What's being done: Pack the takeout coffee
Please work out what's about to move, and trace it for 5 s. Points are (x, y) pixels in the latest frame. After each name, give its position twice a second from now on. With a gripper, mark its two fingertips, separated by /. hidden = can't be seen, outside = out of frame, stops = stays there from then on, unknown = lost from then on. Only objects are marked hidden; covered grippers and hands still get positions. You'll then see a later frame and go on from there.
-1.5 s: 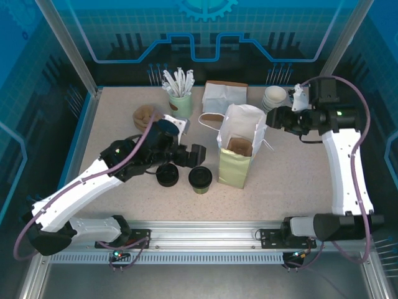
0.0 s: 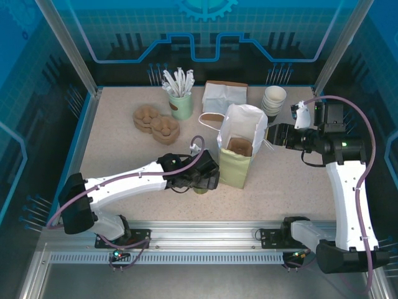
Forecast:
green coffee cup with black lid: (200, 180) (200, 180) (200, 180) (200, 180) (200, 180) (201, 180) (200, 173) (196, 165) (189, 158) (189, 155) (189, 152)
light green paper bag with white handles: (239, 146) (239, 146) (239, 146) (239, 146) (239, 146) (239, 146) (239, 146) (239, 146) (239, 145) (239, 144) (233, 140)
brown pulp cup carrier: (237, 158) (237, 158) (237, 158) (237, 158) (237, 158) (237, 158) (237, 158) (237, 158) (237, 158) (236, 157) (232, 150)
robot's left gripper: (189, 173)/(212, 178) (190, 173)/(211, 178) (191, 175)/(210, 179) (191, 175)/(210, 179) (191, 175)/(210, 179) (193, 175)/(210, 178) (192, 172)/(209, 176) (182, 158)/(201, 162) (172, 150)/(192, 154) (172, 147)/(192, 151) (172, 144)/(192, 148)
robot's right gripper: (268, 134)/(279, 136) (267, 134)/(279, 136) (268, 134)/(279, 137) (269, 134)/(280, 136) (269, 133)/(280, 136) (271, 131)/(281, 134) (267, 116)/(277, 118) (253, 103)/(264, 100) (246, 112)/(255, 106) (245, 110)/(249, 108) (238, 107)/(238, 107)

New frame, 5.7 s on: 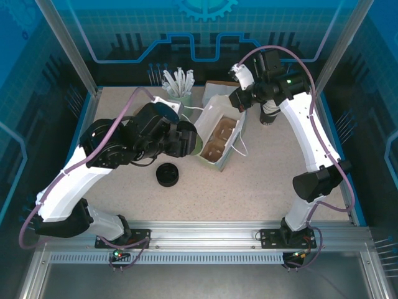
green coffee cup with black lid: (190, 138) (196, 132) (208, 136) (208, 139) (208, 142) (208, 145) (209, 147) (210, 149) (211, 150) (211, 151) (207, 155)
light green paper bag with white handles: (220, 133) (216, 140) (208, 148) (205, 149) (203, 150) (201, 152) (202, 153) (203, 154) (204, 154) stops
brown pulp cup carrier: (219, 140) (218, 148) (209, 155) (206, 157) (204, 159) (202, 162) (203, 162) (204, 164) (205, 165) (206, 164) (207, 158)
robot's left gripper: (172, 134)/(192, 138) (180, 127)/(199, 132) (193, 130)/(212, 136) (195, 136)/(212, 141) (198, 137)/(214, 142) (196, 142)/(212, 147) (196, 143)/(212, 149) (198, 141)/(214, 147) (199, 141)/(215, 146) (199, 142)/(215, 147) (197, 147)/(212, 153)
robot's right gripper: (231, 101)/(231, 101) (222, 112)/(222, 112) (217, 114)/(217, 114) (214, 116)/(214, 116) (210, 121)/(210, 121) (211, 120)/(211, 120) (212, 122)/(212, 122) (212, 124)/(212, 124) (213, 123)/(213, 123) (213, 123)/(213, 123) (212, 120)/(212, 120)

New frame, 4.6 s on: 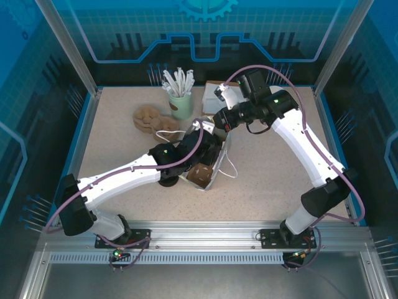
light green paper bag with white handles: (205, 154) (205, 151) (205, 151) (204, 150) (204, 150) (203, 151) (203, 150) (203, 150) (207, 149) (211, 148) (214, 147)
robot's left gripper: (200, 142)/(215, 147) (197, 147)/(212, 154) (198, 141)/(214, 148) (199, 138)/(215, 144) (199, 139)/(214, 145) (198, 142)/(213, 148) (199, 141)/(215, 147) (199, 142)/(215, 146) (203, 141)/(217, 145) (206, 139)/(221, 143) (208, 137)/(223, 140)
robot's right gripper: (213, 123)/(213, 123) (212, 120)/(212, 120) (212, 120)/(212, 120) (212, 119)/(212, 119) (211, 119)/(211, 119) (211, 119)/(211, 119) (210, 121)/(210, 121) (210, 119)/(210, 119) (213, 113)/(218, 113) (231, 101)/(239, 102) (251, 116)/(258, 119)

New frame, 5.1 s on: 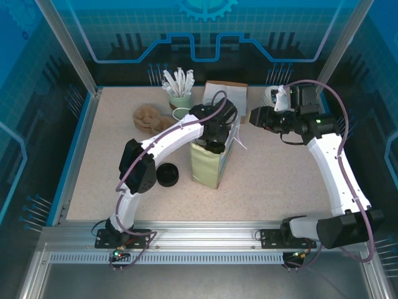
green coffee cup with black lid: (215, 149) (217, 145) (217, 145) (218, 144) (219, 143) (220, 140) (219, 138) stops
light green paper bag with white handles: (215, 147) (215, 145) (215, 145) (217, 144) (219, 143) (219, 140) (218, 137) (217, 136) (217, 136) (217, 138) (216, 141)
robot's left gripper: (208, 137)/(223, 139) (210, 134)/(225, 136) (211, 134)/(225, 136) (211, 134)/(225, 136) (211, 133)/(225, 134) (209, 133)/(230, 133) (205, 132)/(227, 132) (203, 132)/(226, 131) (205, 129)/(228, 128) (203, 122)/(227, 120) (201, 106)/(225, 102)
robot's right gripper: (249, 118)/(257, 121) (236, 123)/(244, 126) (231, 126)/(239, 129) (230, 128)/(236, 131) (236, 129)/(236, 129) (240, 126)/(240, 126) (239, 125)/(239, 125) (243, 124)/(243, 124) (238, 124)/(238, 124) (237, 124)/(237, 124) (234, 128)/(234, 128)

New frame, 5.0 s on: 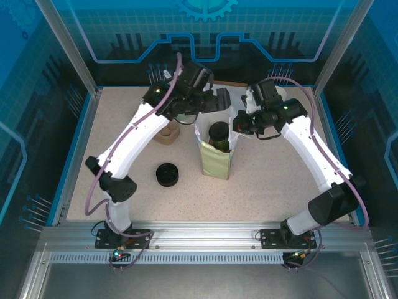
green coffee cup with black lid: (219, 136) (216, 138) (215, 139) (214, 139) (213, 141) (212, 143) (210, 150) stops
light green paper bag with white handles: (216, 141) (215, 141) (212, 143) (211, 144) (211, 144) (211, 146) (209, 152) stops
brown pulp cup carrier: (218, 151) (216, 154) (214, 154) (213, 154) (212, 156) (211, 158) (209, 164) stops
robot's left gripper: (200, 106)/(224, 101) (170, 96)/(192, 88) (189, 98)/(207, 95) (183, 115)/(204, 113) (188, 124)/(200, 124) (193, 128)/(197, 128) (185, 138)/(191, 137) (179, 134)/(192, 133) (172, 133)/(187, 131) (152, 99)/(169, 96) (165, 95)/(176, 93)
robot's right gripper: (234, 128)/(234, 128) (227, 134)/(227, 134) (228, 133)/(228, 133) (227, 134)/(227, 134) (226, 133)/(226, 133) (228, 136)/(228, 136) (227, 143)/(227, 143) (228, 139)/(236, 141) (239, 135)/(248, 137) (255, 126)/(265, 126) (259, 131)/(269, 131)

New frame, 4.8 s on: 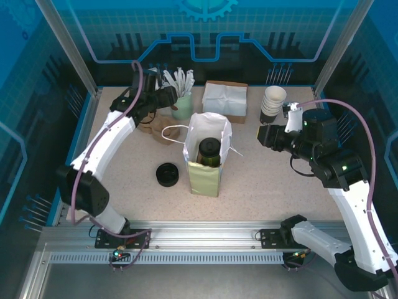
white paper-wrapped straw: (180, 90) (180, 90) (180, 90) (180, 90) (180, 90) (180, 90) (180, 90) (177, 79) (174, 72) (178, 92) (188, 133)
robot's left gripper: (157, 97)/(172, 94) (170, 91)/(179, 89) (171, 91)/(180, 90) (172, 94)/(180, 93) (173, 91)/(179, 91) (173, 88)/(178, 88) (174, 89)/(175, 89) (165, 69)/(166, 69) (158, 58)/(159, 58) (154, 73)/(155, 73) (179, 118)/(179, 118)
robot's right gripper: (259, 129)/(269, 129) (261, 131)/(270, 131) (263, 131)/(272, 131) (264, 132)/(273, 133) (265, 132)/(274, 133) (266, 132)/(274, 133) (267, 131)/(275, 132) (267, 131)/(275, 132) (267, 132)/(275, 134) (266, 132)/(274, 133) (265, 129)/(273, 130)

